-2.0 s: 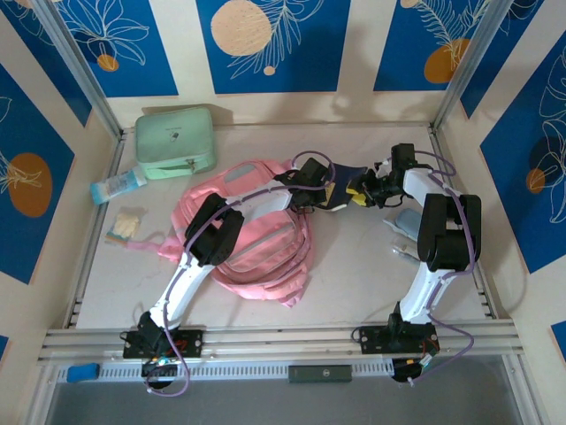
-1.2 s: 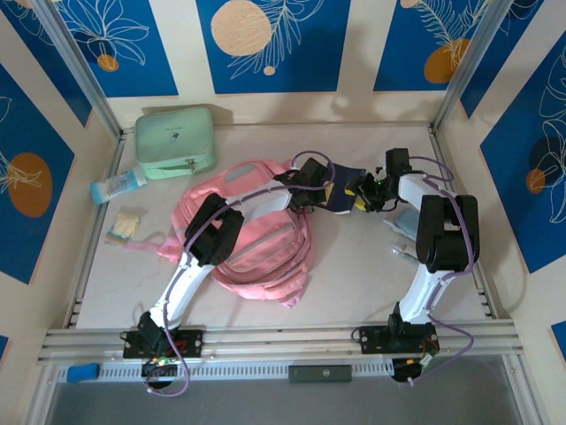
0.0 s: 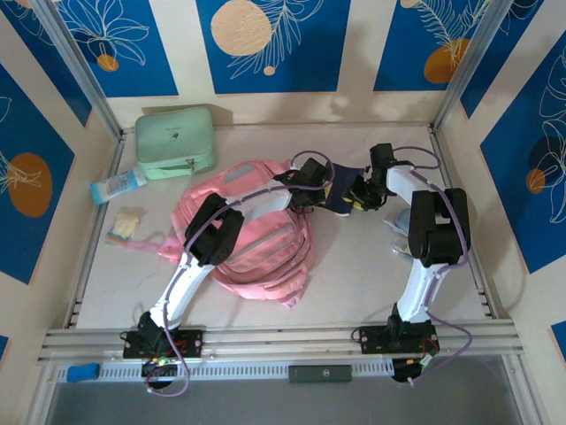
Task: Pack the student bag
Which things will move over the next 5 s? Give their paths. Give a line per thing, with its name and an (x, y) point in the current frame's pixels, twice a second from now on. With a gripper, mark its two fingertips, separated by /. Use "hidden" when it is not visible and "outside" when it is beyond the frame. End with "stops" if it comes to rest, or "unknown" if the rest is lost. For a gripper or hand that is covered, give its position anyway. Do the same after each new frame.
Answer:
dark blue notebook: (338, 189) (339, 189) (339, 190) (340, 190) (339, 190) (338, 189) (335, 185) (335, 183) (337, 178) (342, 163) (320, 152)
robot's left gripper: (314, 199)/(316, 199) (314, 199)/(317, 198) (308, 201)/(321, 198) (317, 195)/(328, 192) (314, 199)/(320, 198) (314, 200)/(315, 199) (312, 198)/(313, 197) (313, 197)/(314, 197) (313, 197)/(319, 195) (294, 175)/(310, 165) (302, 197)/(310, 176)
robot's right gripper: (346, 200)/(353, 205) (353, 207)/(353, 207) (352, 201)/(352, 201) (351, 203)/(360, 212) (345, 206)/(357, 217) (337, 203)/(351, 214) (334, 189)/(345, 201) (330, 187)/(337, 195) (341, 195)/(342, 196) (348, 180)/(349, 182) (323, 176)/(323, 177)

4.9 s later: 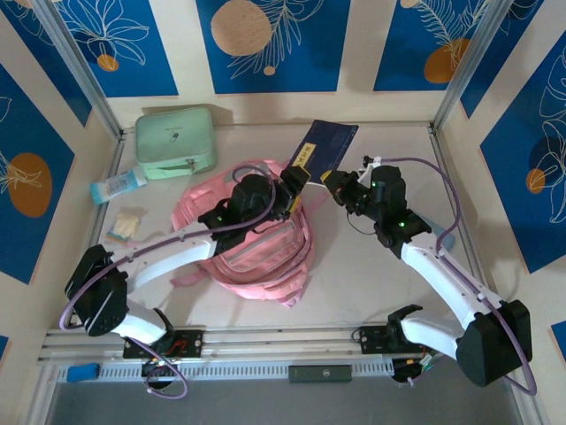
dark blue notebook: (321, 152) (316, 152) (308, 152) (297, 160) (302, 190) (314, 194) (315, 192) (335, 200) (349, 213) (355, 220) (355, 220)
robot's left gripper: (298, 196)/(308, 175) (306, 189)/(308, 170) (306, 175)/(306, 172) (283, 167)/(284, 165) (280, 204)/(281, 203) (292, 204)/(293, 203) (292, 204)/(293, 203) (268, 218)/(285, 217) (266, 249)/(283, 265) (285, 259)/(295, 271) (291, 256)/(298, 264)
robot's right gripper: (325, 176)/(326, 177) (317, 177)/(318, 178) (313, 181)/(313, 182) (322, 179)/(335, 193) (340, 183)/(353, 203) (341, 181)/(343, 191) (345, 187)/(345, 188) (364, 196)/(365, 197) (374, 220)/(374, 221) (382, 220)/(383, 221) (381, 220)/(382, 222)

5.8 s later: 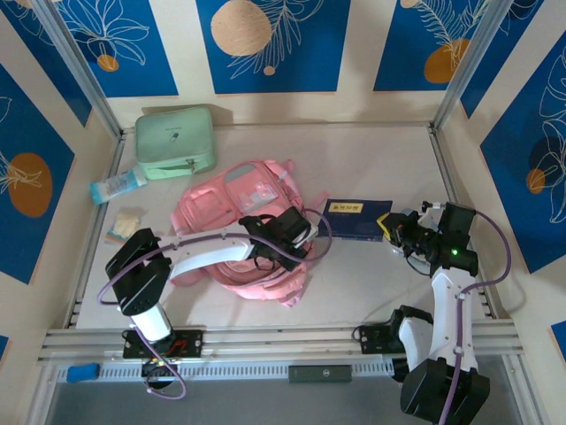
dark blue notebook: (354, 220) (330, 216) (307, 213) (283, 209) (279, 202) (274, 195) (274, 204) (274, 205) (266, 200) hidden hidden
pink backpack: (247, 230) (251, 223) (256, 215) (260, 208) stops
robot's left gripper: (295, 255)/(296, 255) (305, 197)/(305, 198) (305, 177)/(305, 177) (302, 173)/(302, 173) (297, 167)/(298, 167) (299, 168)/(300, 168) (300, 169)/(301, 169) (302, 170)/(303, 170) (304, 171)/(304, 171) (305, 172)/(305, 172) (285, 211)/(304, 211)
robot's right gripper: (380, 221)/(380, 222) (371, 225)/(372, 226) (332, 235)/(333, 236) (305, 208)/(306, 208) (322, 202)/(323, 203) (305, 194)/(305, 195) (299, 208)/(304, 214) (301, 220)/(301, 220) (295, 225)/(295, 225) (300, 223)/(301, 224) (351, 221)/(356, 225)

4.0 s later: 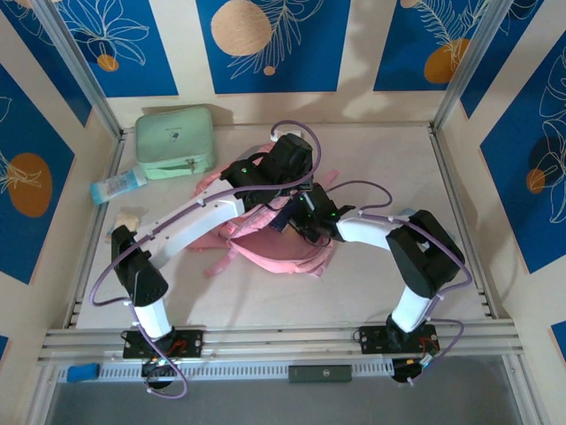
pink backpack: (264, 211) (264, 210) (264, 209) (264, 209) (266, 208) (273, 206) (281, 207) (287, 208) (293, 208) stops
robot's left gripper: (304, 171)/(304, 171) (305, 172)/(305, 172) (284, 211)/(303, 211) (210, 238)/(222, 228) (218, 231)/(220, 229) (240, 237)/(240, 236) (258, 247)/(258, 247) (266, 248)/(267, 247) (279, 249)/(279, 248) stops
robot's right gripper: (294, 224)/(294, 224) (300, 223)/(302, 225) (351, 221)/(356, 225) (294, 257)/(303, 258) (296, 255)/(305, 256) (320, 221)/(330, 225) (291, 271)/(304, 268) (288, 251)/(299, 249) (292, 265)/(304, 262) (293, 257)/(303, 255) (300, 253)/(301, 253)

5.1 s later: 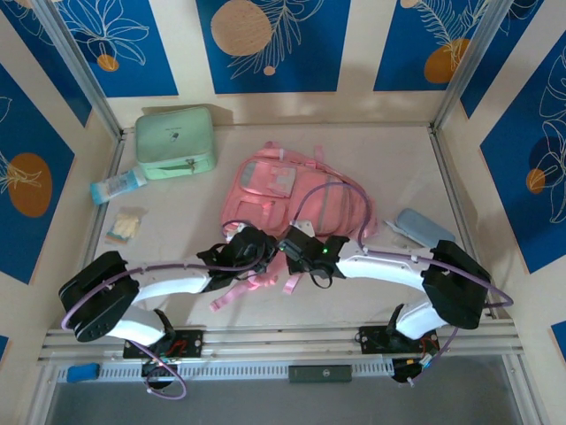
pink backpack: (294, 208) (285, 205) (279, 203) (279, 203) (276, 205) (264, 208) (261, 209) (261, 209) (261, 209) (260, 209) (265, 210)
robot's left gripper: (279, 244)/(279, 244) (258, 235)/(258, 234) (238, 223)/(244, 216) (264, 258)/(274, 245) (274, 249)/(275, 248) (229, 235)/(229, 235) (214, 237)/(225, 227) (236, 261)/(246, 249) (239, 255)/(244, 248) (239, 251)/(239, 251) (215, 233)/(215, 233)
robot's right gripper: (300, 254)/(302, 254) (315, 256)/(316, 256) (309, 260)/(309, 260) (305, 262)/(305, 262) (305, 263)/(305, 263) (308, 261)/(308, 261) (290, 262)/(290, 262) (284, 263)/(286, 262) (279, 264)/(285, 261) (285, 260)/(286, 260) (301, 260)/(301, 260)

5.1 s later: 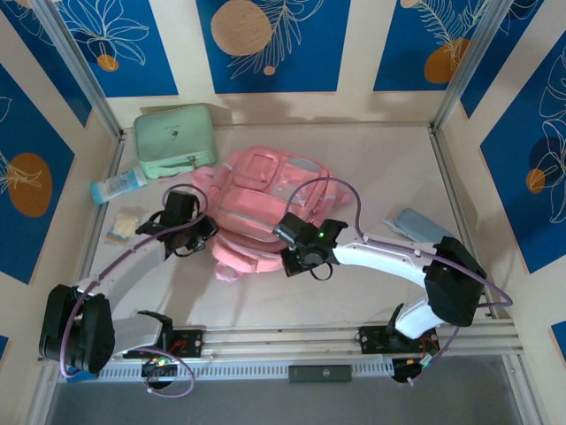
pink backpack: (266, 210) (266, 210) (265, 211) (261, 212) (257, 213) (256, 213) (256, 213) (255, 213) (260, 212) (275, 208) (283, 204)
robot's left gripper: (212, 232)/(216, 228) (221, 258)/(234, 246) (246, 268)/(254, 259) (216, 258)/(217, 258) (201, 256)/(211, 249) (228, 247)/(239, 241) (233, 247)/(243, 240) (236, 249)/(246, 243) (236, 251)/(247, 244) (248, 225)/(260, 219) (273, 227)/(288, 226)
robot's right gripper: (295, 262)/(295, 262) (289, 263)/(289, 263) (293, 264)/(293, 264) (309, 247)/(309, 247) (300, 248)/(310, 245) (293, 214)/(307, 215) (296, 215)/(311, 216) (299, 212)/(312, 216) (305, 207)/(305, 207) (324, 214)/(324, 214) (326, 217)/(326, 217)

